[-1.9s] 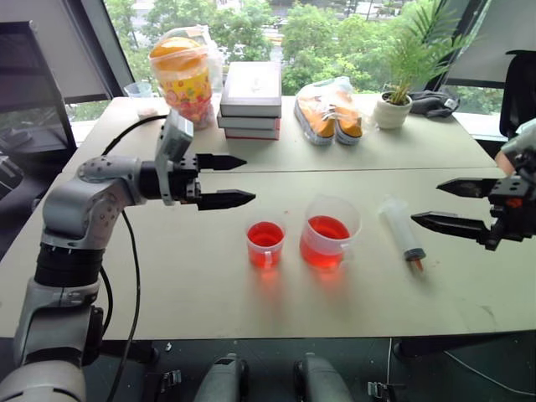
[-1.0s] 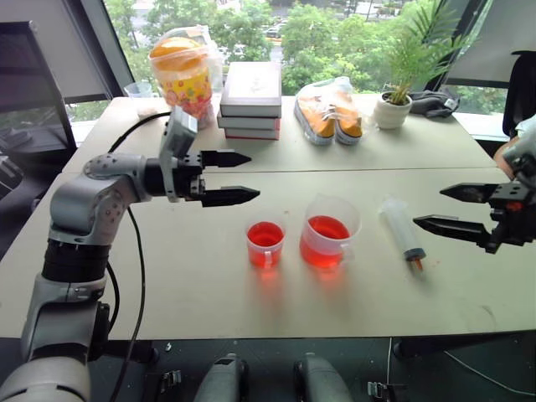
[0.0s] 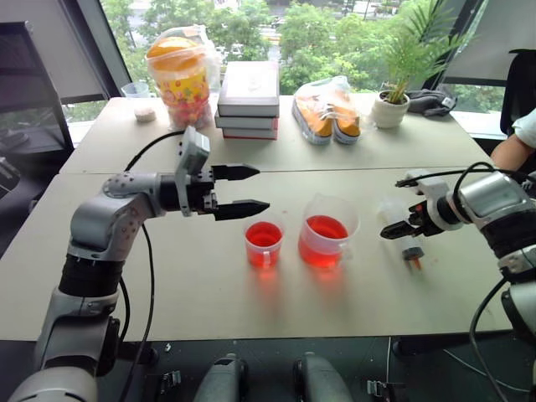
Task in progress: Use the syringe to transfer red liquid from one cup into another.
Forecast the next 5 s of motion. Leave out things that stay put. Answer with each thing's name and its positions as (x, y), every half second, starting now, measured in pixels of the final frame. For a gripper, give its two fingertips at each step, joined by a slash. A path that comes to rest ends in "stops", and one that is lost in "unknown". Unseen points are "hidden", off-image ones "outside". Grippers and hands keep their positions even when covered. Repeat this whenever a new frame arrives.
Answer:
clear plastic syringe: (403, 232) (400, 176) (383, 117) (337, 179) (330, 196) (330, 197) (328, 200) (326, 202) (330, 197) (332, 193) (330, 188)
left gripper: (260, 172)/(271, 204) (260, 166)/(270, 200) (269, 156)/(277, 191) (301, 148)/(301, 187) (325, 161)/(319, 202) (335, 168)/(329, 203) (338, 169)/(334, 187) (342, 170)/(340, 175) (345, 161)/(343, 165) (347, 152)/(345, 157) (327, 129)/(330, 168)
right gripper: (386, 229)/(380, 234) (386, 175)/(380, 178) (376, 113)/(363, 117) (340, 168)/(318, 179) (333, 186)/(312, 199) (333, 186)/(311, 200) (330, 188)/(309, 201) (327, 190)/(307, 203) (331, 189)/(311, 202) stops

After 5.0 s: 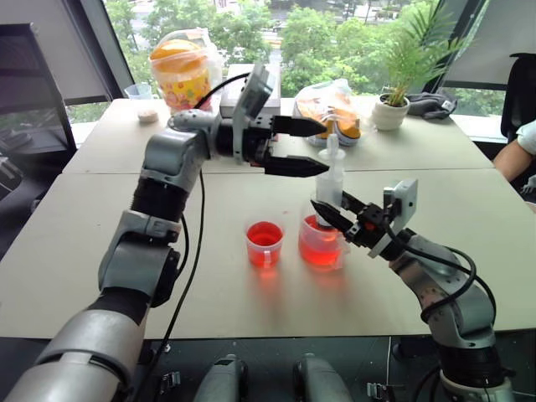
clear plastic syringe: (330, 188) (335, 180) (311, 116) (271, 174) (271, 176) (267, 173) (264, 171) (262, 172) (268, 164) (293, 118) (363, 143)
left gripper: (327, 129)/(330, 168) (281, 129)/(286, 162) (247, 122)/(256, 152) (239, 111)/(249, 142) (265, 99)/(271, 131) (268, 105)/(271, 127) (270, 111)/(270, 122) (268, 116)/(268, 123) (258, 108)/(262, 127) (244, 120)/(253, 150) (245, 153)/(257, 184)
right gripper: (331, 187)/(311, 199) (336, 180)/(314, 192) (311, 121)/(285, 136) (273, 172)/(254, 188) (272, 172)/(253, 189) (268, 166)/(249, 184) (264, 161)/(245, 178) (262, 160)/(242, 176) (270, 152)/(249, 168) (295, 110)/(271, 121) (356, 136)/(342, 142)

